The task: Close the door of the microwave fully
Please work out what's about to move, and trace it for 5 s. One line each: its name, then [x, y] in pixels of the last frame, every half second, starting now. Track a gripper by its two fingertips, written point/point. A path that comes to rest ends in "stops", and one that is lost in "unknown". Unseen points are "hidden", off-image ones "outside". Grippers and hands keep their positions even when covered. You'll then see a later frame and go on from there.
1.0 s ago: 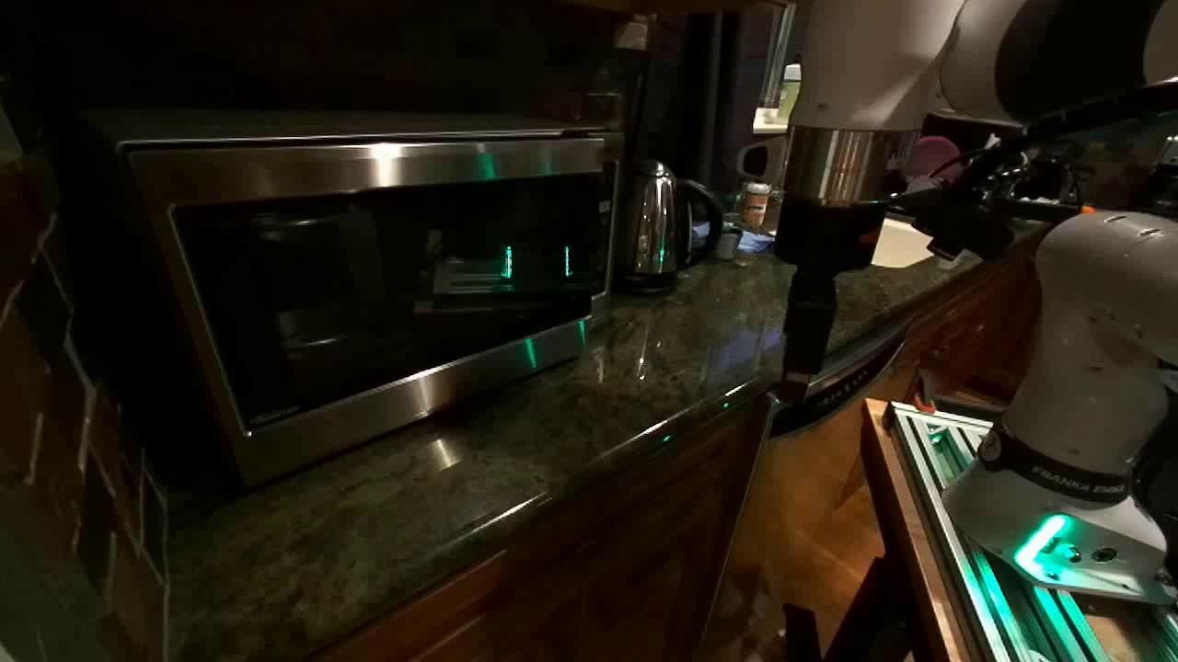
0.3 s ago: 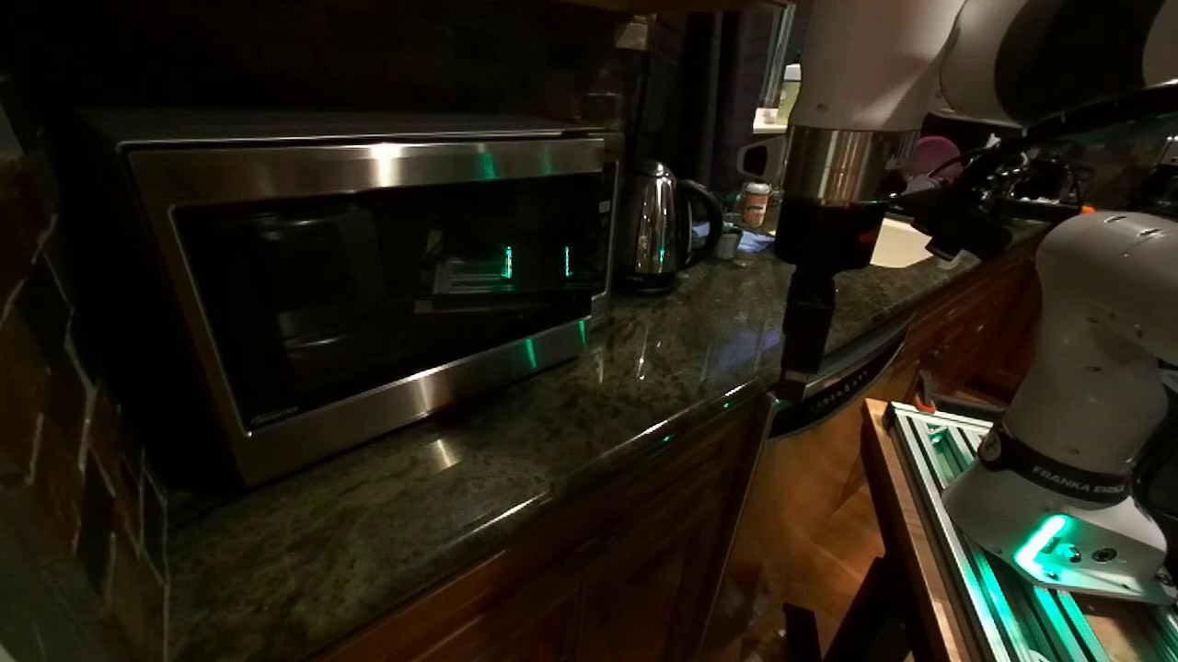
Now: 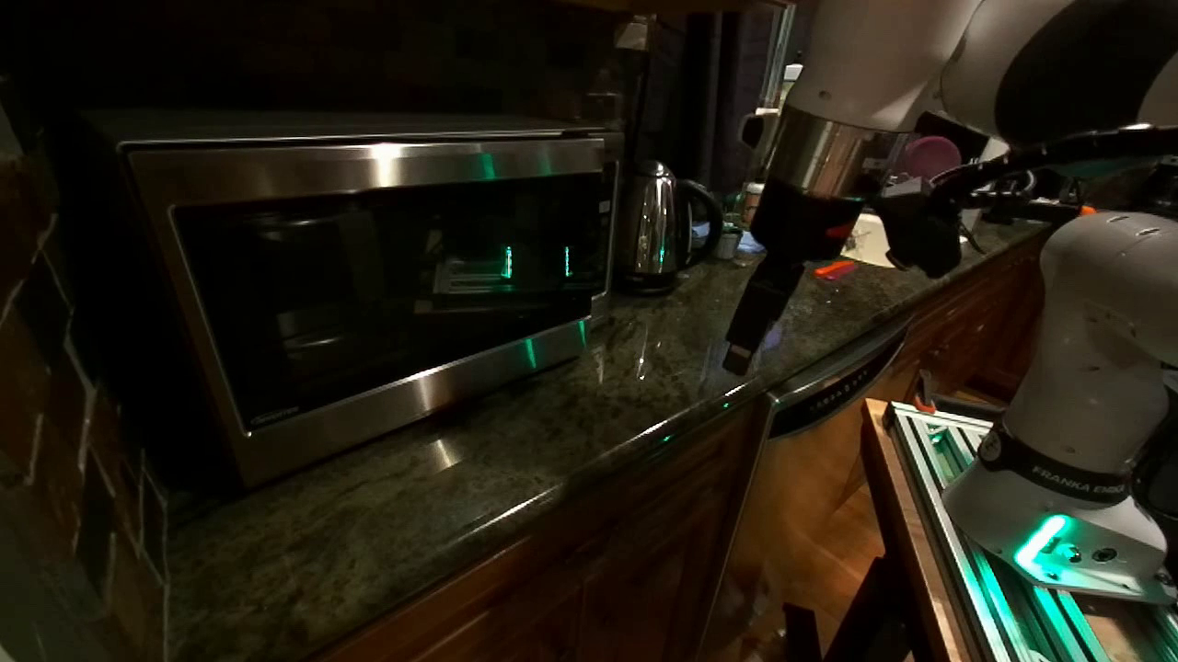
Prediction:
gripper: [760, 326]/[735, 369] [725, 293]/[676, 313] [657, 255]/[638, 260] [613, 219]/[612, 219] [590, 199]/[589, 199] [583, 184]/[583, 184] [577, 175]/[577, 175] [573, 173]/[572, 173] [563, 171]/[563, 171] [572, 183]/[571, 184] [605, 238]/[601, 240]

